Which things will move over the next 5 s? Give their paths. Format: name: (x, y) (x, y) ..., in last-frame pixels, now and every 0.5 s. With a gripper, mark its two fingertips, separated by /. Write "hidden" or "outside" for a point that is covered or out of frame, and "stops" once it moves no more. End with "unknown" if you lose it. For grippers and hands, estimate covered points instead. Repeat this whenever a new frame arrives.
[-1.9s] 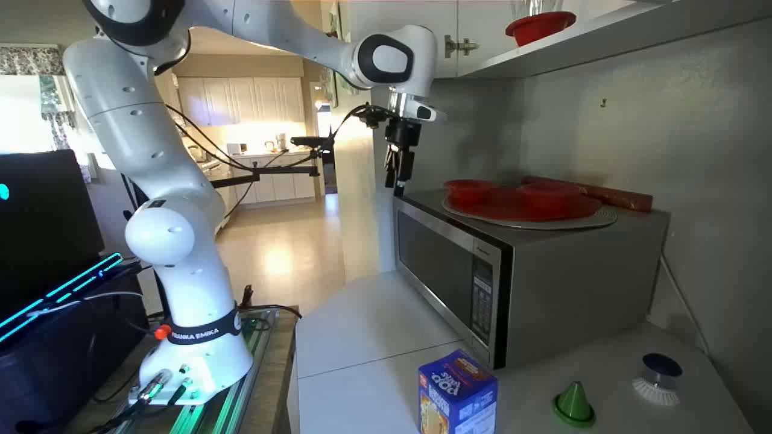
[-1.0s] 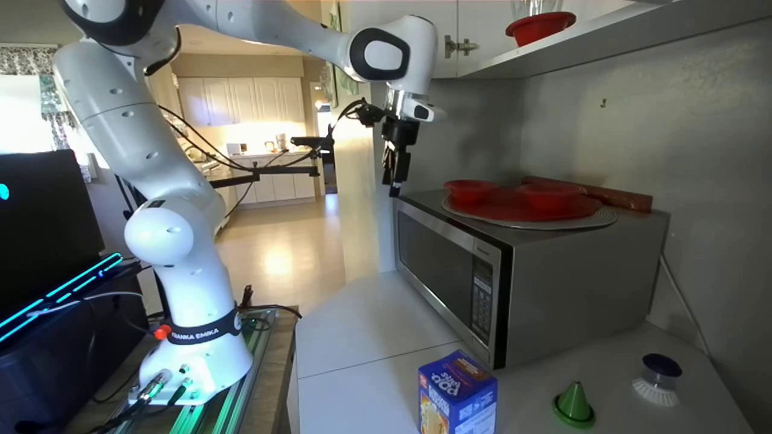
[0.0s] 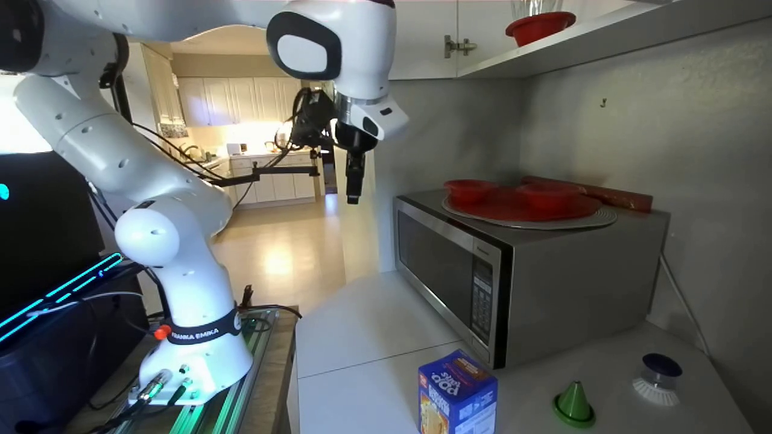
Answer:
gripper: (353, 203)/(355, 176) (354, 170)/(358, 149) (368, 135)/(369, 132) (393, 100)/(393, 99) (431, 76)/(431, 75) (451, 18)/(452, 17) outside outside outside outside outside

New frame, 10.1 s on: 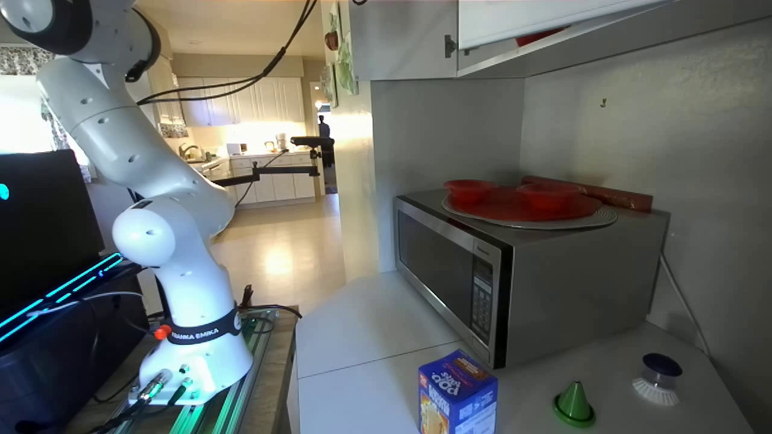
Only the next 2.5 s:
white cabinet door: (532, 17) (539, 17) (555, 18) (568, 18) stops
gripper: outside outside (489, 15)/(489, 14) (443, 77)/(443, 77) (394, 120)/(396, 116) (362, 126)/(370, 121)

